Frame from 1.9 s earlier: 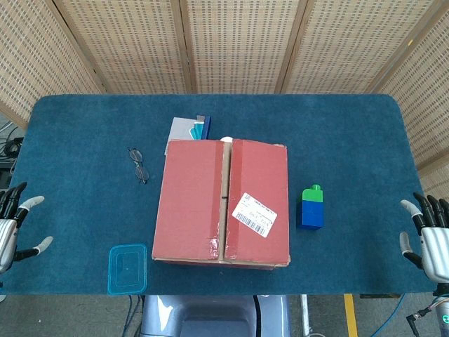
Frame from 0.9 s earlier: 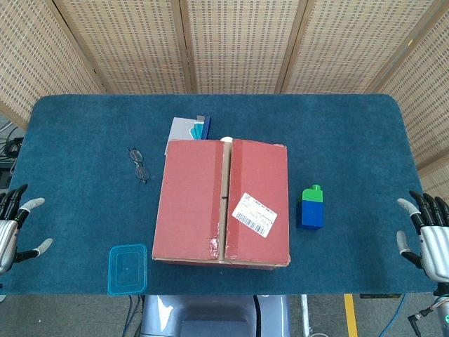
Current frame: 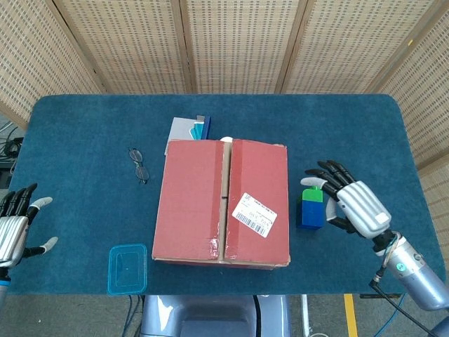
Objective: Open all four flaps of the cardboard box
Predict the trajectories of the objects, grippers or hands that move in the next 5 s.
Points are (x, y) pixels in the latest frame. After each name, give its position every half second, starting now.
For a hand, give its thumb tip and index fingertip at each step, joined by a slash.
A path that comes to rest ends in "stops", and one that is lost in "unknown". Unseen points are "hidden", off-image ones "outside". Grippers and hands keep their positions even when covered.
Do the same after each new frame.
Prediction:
red cardboard box: (222, 204) (222, 204) (222, 204) (222, 204) (223, 204) (224, 203) (223, 202) (224, 202) (242, 202) (244, 204) (238, 205)
left robot hand: (57, 238)/(52, 199) (58, 237)/(53, 197) (59, 237)/(55, 198) (57, 238)/(52, 200) (57, 238)/(52, 200) (58, 236)/(54, 199) (59, 235)/(55, 197) (60, 234)/(55, 197) (60, 234)/(56, 196) (66, 232)/(65, 193) (86, 227)/(95, 186)
right robot hand: (331, 199)/(301, 182) (276, 209)/(246, 201) (249, 215)/(221, 210) (248, 214)/(223, 210) (247, 213)/(227, 210) (251, 210)/(232, 208) (262, 198)/(242, 194) (290, 180)/(272, 176) (325, 168)/(309, 161) (343, 165)/(326, 157) (350, 172)/(331, 154)

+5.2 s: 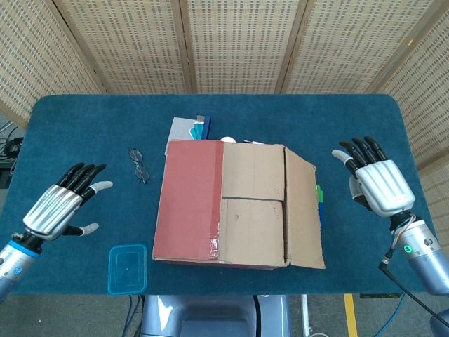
red cardboard box: (238, 205) (238, 205) (238, 205) (238, 205) (238, 205) (238, 205) (238, 204) (238, 202) (235, 201) (210, 199) (215, 205)
left robot hand: (98, 225)/(112, 184) (152, 237)/(167, 190) (194, 242)/(207, 206) (225, 246)/(233, 214) (229, 243)/(234, 218) (223, 237)/(222, 212) (218, 229)/(217, 201) (199, 225)/(198, 194) (169, 217)/(167, 186) (131, 203)/(126, 173) (129, 198)/(135, 161)
right robot hand: (351, 177)/(333, 152) (367, 193)/(353, 166) (376, 201)/(363, 172) (384, 204)/(372, 175) (389, 204)/(377, 174) (389, 204)/(378, 173) (387, 201)/(376, 171) (387, 200)/(375, 170) stops

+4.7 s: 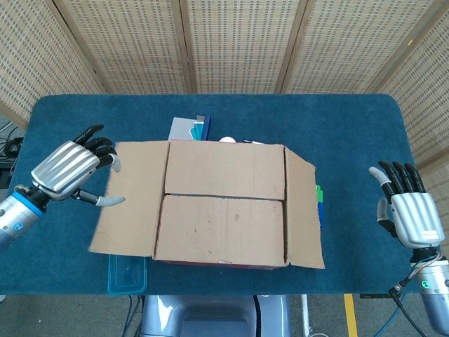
red cardboard box: (209, 204) (220, 205) (221, 205) (221, 205) (221, 205) (221, 205) (221, 205) (221, 202) (221, 193) (221, 191) (221, 197)
left robot hand: (124, 199)/(117, 171) (132, 197)/(147, 154) (156, 200)/(175, 153) (173, 199)/(190, 151) (176, 197)/(192, 149) (178, 192)/(192, 141) (174, 173)/(184, 118) (175, 145)/(182, 88) (179, 126)/(189, 70) (177, 123)/(185, 69) (174, 137)/(180, 90)
right robot hand: (382, 199)/(370, 168) (385, 201)/(373, 171) (387, 203)/(376, 171) (392, 203)/(381, 171) (396, 203)/(385, 171) (399, 203)/(389, 171) (400, 202)/(389, 171) (401, 202)/(390, 171) (405, 203)/(394, 172) (407, 205)/(396, 172) (403, 205)/(393, 173)

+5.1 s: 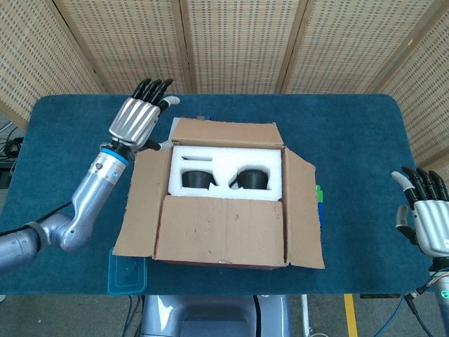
left robot hand: (173, 143)/(179, 100) (176, 178)/(173, 147) (182, 194)/(175, 174) (189, 208)/(184, 187) (193, 219)/(187, 197) (188, 217)/(183, 196) (182, 224)/(183, 202) (177, 247)/(187, 221) (173, 275)/(186, 248) (172, 284)/(184, 258) (175, 283)/(187, 257)
right robot hand: (402, 206)/(392, 173) (401, 206)/(390, 175) (404, 207)/(394, 176) (408, 209)/(398, 176) (410, 209)/(400, 177) (408, 208)/(398, 176) (404, 207)/(394, 176) (402, 207)/(391, 176) (402, 207)/(391, 176) (403, 208)/(393, 176) (405, 208)/(396, 176)

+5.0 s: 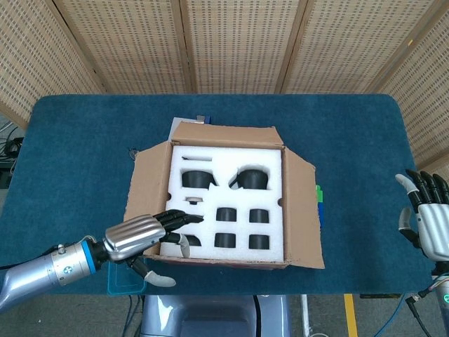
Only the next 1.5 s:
red cardboard box: (221, 199) (221, 221) stops
left robot hand: (175, 283)/(187, 257) (166, 301)/(181, 275) (151, 281)/(172, 248) (115, 234)/(125, 191)

